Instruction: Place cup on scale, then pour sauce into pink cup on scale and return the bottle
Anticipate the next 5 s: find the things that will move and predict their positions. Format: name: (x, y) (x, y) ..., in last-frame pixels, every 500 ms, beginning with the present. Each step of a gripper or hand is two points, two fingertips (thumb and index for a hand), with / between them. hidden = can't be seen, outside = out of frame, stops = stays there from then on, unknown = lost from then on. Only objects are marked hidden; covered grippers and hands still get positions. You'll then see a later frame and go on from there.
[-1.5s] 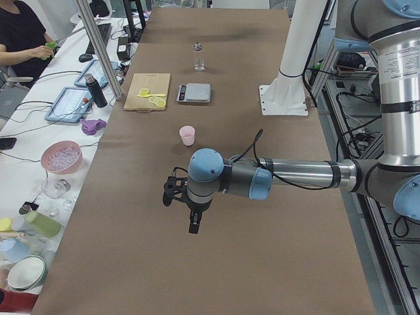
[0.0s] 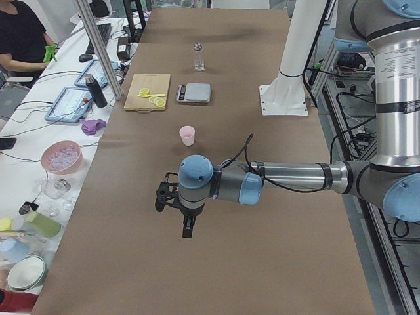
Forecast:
robot's left gripper: (188, 232)/(192, 208) (187, 233)/(191, 209) (189, 233)/(193, 209) (188, 232)/(192, 207) (180, 202)/(183, 178) (182, 150)/(182, 130) (184, 137)/(182, 121) (186, 141)/(183, 126) (188, 142)/(187, 128) (186, 147)/(185, 134) (185, 146)/(185, 136)

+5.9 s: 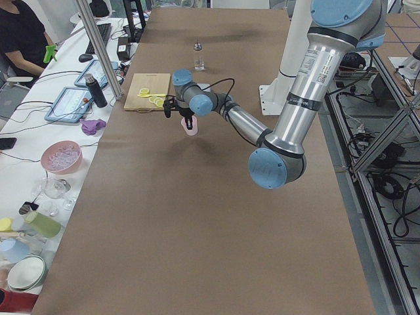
pink cup: (190, 125) (190, 110) (191, 95) (192, 79) (195, 81) (198, 83) stops
robot's left gripper: (190, 129)/(190, 128) (188, 101)/(188, 100) (192, 82)/(192, 81) (194, 81)/(194, 81) (199, 85)/(199, 85) (199, 85)/(199, 85) (200, 87)/(197, 81) (201, 91)/(197, 80) (194, 99)/(191, 87) (185, 108)/(183, 96) (167, 127)/(169, 115)
robot's right gripper: (209, 4)/(210, 0) (209, 4)/(210, 0) (209, 4)/(210, 0) (209, 4)/(210, 0) (209, 3)/outside (209, 2)/outside (211, 2)/(209, 0) (213, 14)/(211, 12) (213, 27)/(210, 23) (211, 36)/(209, 30) (209, 43)/(206, 37)

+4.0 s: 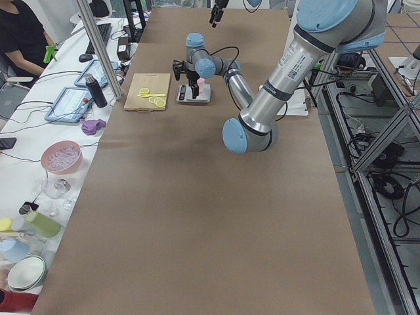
clear glass sauce bottle: hidden hidden (199, 58) (199, 58) (199, 58) (199, 58) (199, 58) (199, 58) (198, 57) (198, 57) (193, 49)
robot's left gripper: (194, 99)/(191, 87) (184, 109)/(183, 96) (166, 128)/(169, 115) (160, 144)/(166, 131) (160, 149)/(165, 135) stops
robot's right gripper: (213, 27)/(210, 23) (211, 36)/(209, 30) (209, 43)/(206, 37) (208, 50)/(205, 44) (205, 55)/(202, 49) (203, 58)/(199, 52) (201, 59)/(197, 53) (200, 59)/(196, 53) (199, 60)/(196, 54) (198, 59)/(195, 53) (192, 53)/(189, 47)

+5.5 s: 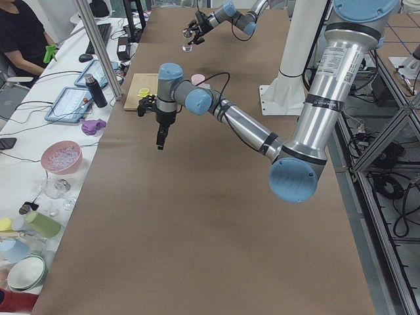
clear glass sauce bottle: (187, 40) (190, 43) (194, 46) (192, 50) (191, 53) (190, 54) (190, 53) (189, 53) (190, 56) (191, 54) (190, 48)
robot's left gripper: (160, 149)/(165, 136) (161, 151)/(165, 138) (161, 155)/(166, 141) (162, 162)/(167, 148) (158, 176)/(165, 162) (158, 184)/(165, 169) stops
robot's right gripper: (188, 44)/(184, 35) (190, 48)/(186, 38) (193, 50)/(188, 40) (193, 52)/(188, 44) (192, 58)/(187, 51) (191, 58)/(186, 51) (191, 56)/(185, 51) (190, 58)/(185, 51) (191, 64)/(186, 54) (190, 59)/(186, 49) (190, 52)/(187, 44)

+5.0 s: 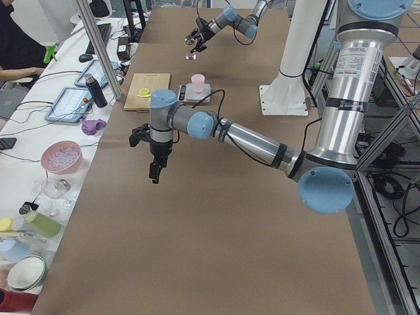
clear glass sauce bottle: (190, 48) (189, 51) (188, 53) (187, 55) (188, 57) stops
hand on the left: outside outside outside outside outside outside outside outside (32, 46)/(37, 50) (30, 39)/(34, 42) (30, 39)/(33, 42)
hand on the right: outside outside outside outside outside (11, 20)/(6, 19) (17, 21)/(14, 25) (25, 24)/(24, 34) (33, 26)/(34, 42) (29, 33)/(32, 40) (28, 36)/(31, 41)
robot's left gripper: (156, 183)/(164, 168) (155, 181)/(163, 166) (155, 181)/(163, 166) (155, 181)/(163, 166) (155, 181)/(163, 166) (155, 182)/(163, 167) (155, 182)/(163, 167) (157, 184)/(164, 169) (157, 184)/(165, 169) (157, 191)/(165, 175) (168, 217)/(178, 196)
robot's right gripper: (190, 52)/(187, 44) (187, 51)/(185, 45) (186, 53)/(185, 48) (186, 57)/(184, 52) (186, 58)/(185, 53) (187, 59)/(185, 53) (188, 57)/(186, 50) (197, 48)/(195, 42) (197, 30)/(194, 23) (192, 16)/(189, 8) (194, 14)/(193, 7)

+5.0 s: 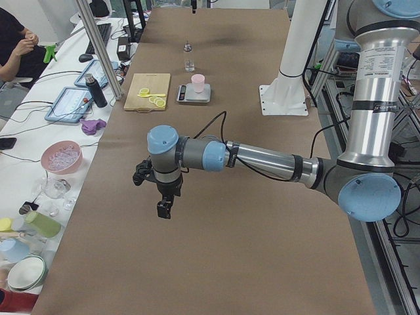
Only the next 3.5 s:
robot's left gripper: (168, 216)/(177, 196) (172, 227)/(181, 205) (173, 234)/(180, 211) (173, 235)/(180, 211) (174, 235)/(181, 211) (176, 232)/(182, 208) stops
robot's right gripper: (194, 14)/(193, 7) (199, 10)/(197, 4) (203, 5)/(202, 0) stops

